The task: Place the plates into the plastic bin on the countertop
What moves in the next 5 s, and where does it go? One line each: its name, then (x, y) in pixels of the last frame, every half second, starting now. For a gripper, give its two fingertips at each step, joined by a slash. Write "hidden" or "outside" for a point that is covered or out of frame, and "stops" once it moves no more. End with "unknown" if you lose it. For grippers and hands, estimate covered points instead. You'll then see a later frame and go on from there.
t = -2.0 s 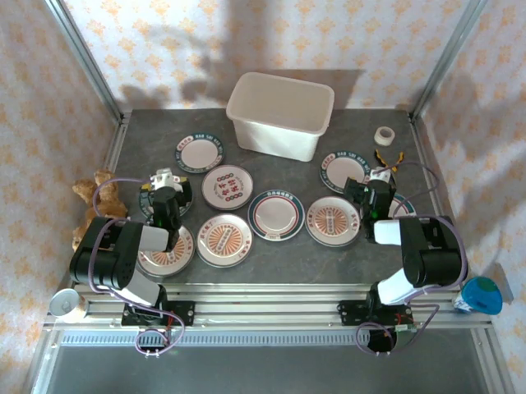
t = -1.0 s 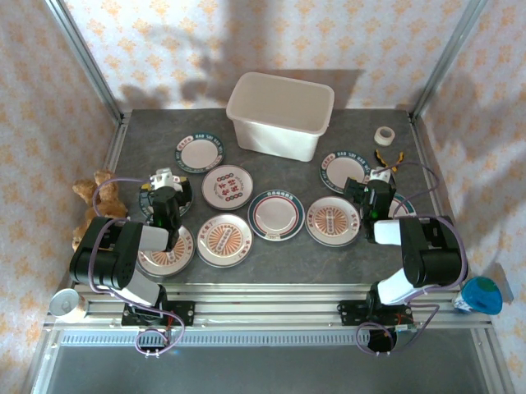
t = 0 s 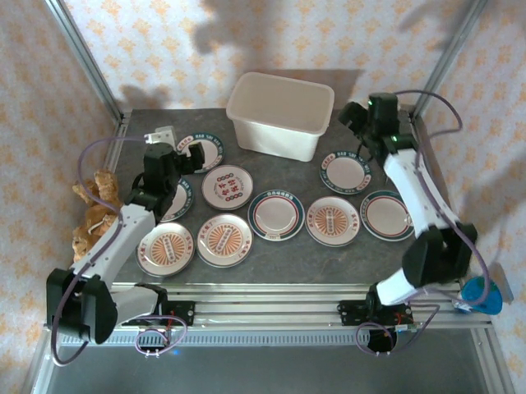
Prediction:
white plastic bin: (279, 116) (279, 116) (279, 116) (281, 116) (283, 118) (283, 124) (282, 130) stops
robot's left gripper: (163, 151)/(194, 145) (170, 141)/(201, 137) (173, 137)/(204, 135) (175, 142)/(206, 140) (175, 141)/(206, 139) (174, 140)/(205, 138) (174, 141)/(205, 139) (173, 143)/(205, 141) (175, 144)/(206, 142) (185, 143)/(214, 137) (192, 130)/(221, 126)
robot's right gripper: (348, 114)/(369, 130) (328, 110)/(347, 122) (325, 115)/(342, 122) (325, 119)/(337, 122) (327, 121)/(335, 122) (328, 125)/(335, 125) (327, 129)/(334, 128) (324, 129)/(333, 128) (323, 120)/(345, 118) (364, 140)/(382, 149) (360, 169)/(373, 178)

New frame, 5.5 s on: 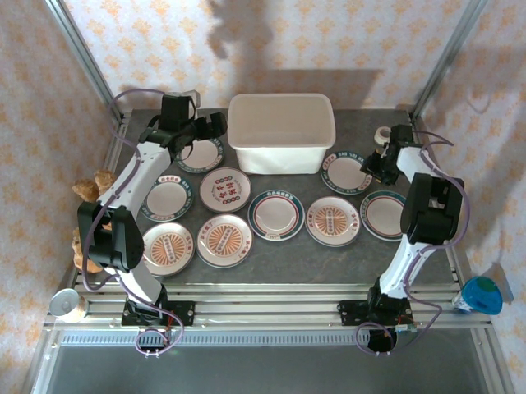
white plastic bin: (281, 132) (281, 132) (281, 132) (281, 132) (281, 132) (281, 132) (281, 132) (281, 132) (290, 135) (298, 151) (302, 151)
plate with lettered green rim: (347, 172) (347, 172) (347, 172) (346, 171) (347, 169) (355, 159) (363, 147) (377, 120) (342, 89) (309, 102) (307, 102)
robot's left gripper: (194, 127)/(221, 122) (202, 129)/(228, 123) (203, 126)/(229, 120) (200, 127)/(226, 121) (197, 125)/(224, 119) (200, 117)/(226, 110) (211, 124)/(234, 117) (226, 125)/(241, 121) (242, 138)/(249, 137) (247, 146)/(253, 146) (248, 155)/(256, 152)
robot's right gripper: (365, 172)/(377, 178) (363, 174)/(374, 179) (364, 175)/(372, 178) (366, 175)/(370, 177) (370, 173)/(371, 173) (375, 166)/(376, 166) (386, 148)/(387, 148) (402, 124)/(402, 124) (368, 93)/(368, 93) (334, 101)/(334, 101) (332, 101)/(332, 101)

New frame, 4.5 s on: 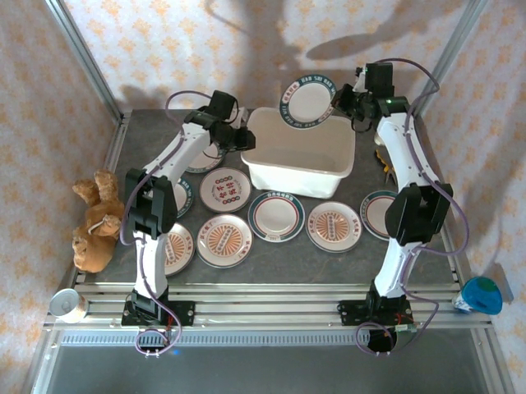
plate with lettered green rim: (309, 102) (307, 102) (303, 115) (291, 135) (283, 149) (281, 155) (278, 160) (275, 161) (276, 162) (278, 163) (279, 164)
robot's left gripper: (247, 147)/(253, 146) (248, 155)/(256, 153) (241, 152)/(259, 147) (214, 128)/(233, 122) (205, 133)/(225, 127) (204, 139)/(224, 133) (203, 143)/(223, 138) (209, 151)/(228, 145) (221, 160)/(239, 155) stops
robot's right gripper: (334, 101)/(334, 101) (332, 101)/(332, 101) (329, 112)/(329, 112) (310, 128)/(310, 128) (304, 141)/(304, 141) (300, 147)/(300, 147) (299, 152)/(299, 152) (294, 152)/(294, 152) (296, 154)/(296, 154) (296, 155)/(299, 156) (296, 155)/(305, 157)

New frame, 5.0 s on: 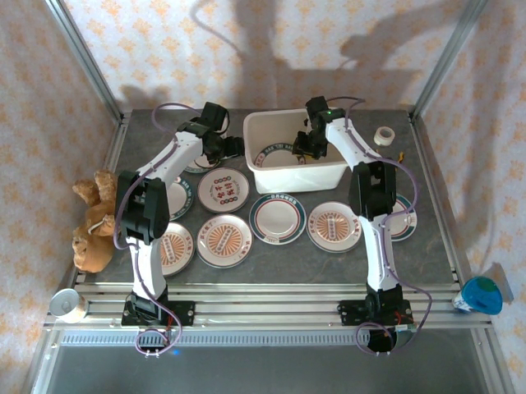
plate with lettered green rim: (199, 153) (199, 153) (199, 153) (199, 153) (199, 153) (199, 153) (200, 152) (202, 152) (204, 150) (210, 135) (217, 111)
robot's left gripper: (224, 158)/(242, 153) (223, 159)/(241, 154) (189, 149)/(207, 141) (161, 162)/(176, 153) (167, 163)/(181, 154) (174, 165)/(185, 158) (178, 163)/(187, 157) (180, 164)/(185, 160) (183, 161)/(185, 160) (187, 146)/(187, 146) (184, 124)/(184, 124)
robot's right gripper: (296, 155)/(305, 157) (294, 153)/(313, 157) (304, 131)/(326, 135) (304, 129)/(325, 132) (305, 129)/(326, 132) (305, 129)/(326, 132) (305, 129)/(326, 132) (305, 129)/(326, 132) (305, 129)/(326, 132) (303, 128)/(323, 132) (304, 107)/(322, 112)

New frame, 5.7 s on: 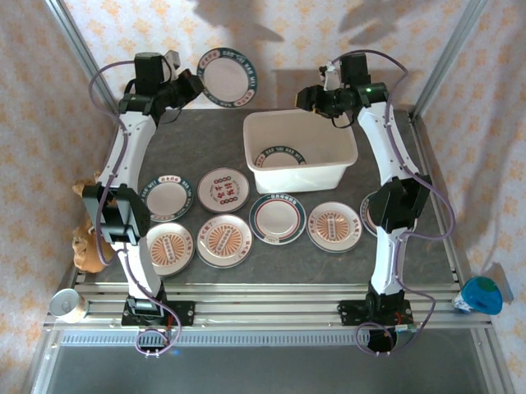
plate with lettered green rim: (227, 78) (253, 78) (263, 81) (266, 82) (269, 84) (270, 85) (273, 94) (284, 122) (288, 139) (286, 147) (285, 156)
robot's left gripper: (202, 84)/(202, 84) (229, 82)/(229, 82) (233, 85)/(233, 85) (237, 87)/(237, 87) (242, 89)/(242, 89) (242, 90)/(242, 90) (236, 98)/(245, 91) (216, 99)/(229, 92) (216, 105)/(229, 97) (216, 120)/(228, 113) (213, 131)/(226, 124)
robot's right gripper: (296, 104)/(308, 108) (290, 106)/(299, 109) (293, 96)/(302, 98) (291, 90)/(298, 94) (292, 89)/(297, 92) (295, 91)/(296, 91) (300, 93)/(300, 93) (311, 123)/(311, 123) (313, 138)/(313, 138) (307, 147)/(307, 147) (305, 151)/(305, 151)

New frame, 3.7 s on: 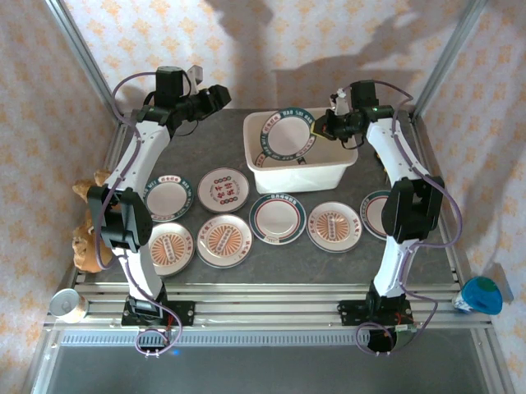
plate with lettered green rim: (288, 134) (287, 142) (286, 151) (284, 159) (282, 162) (280, 164) stops
robot's left gripper: (217, 104)/(229, 96) (216, 108)/(229, 100) (214, 127)/(227, 120) (213, 131)/(226, 124) (212, 132)/(226, 124) (209, 137)/(223, 130) (203, 149)/(218, 143) (194, 163)/(210, 159) (194, 175)/(210, 173) (196, 181)/(211, 179) (200, 182)/(212, 181)
robot's right gripper: (312, 131)/(313, 131) (312, 145)/(312, 145) (306, 148)/(306, 148) (305, 155)/(305, 155) (303, 157)/(303, 157) (299, 159)/(305, 161) (295, 156)/(311, 161) (296, 153)/(316, 158) (303, 141)/(324, 145) stops

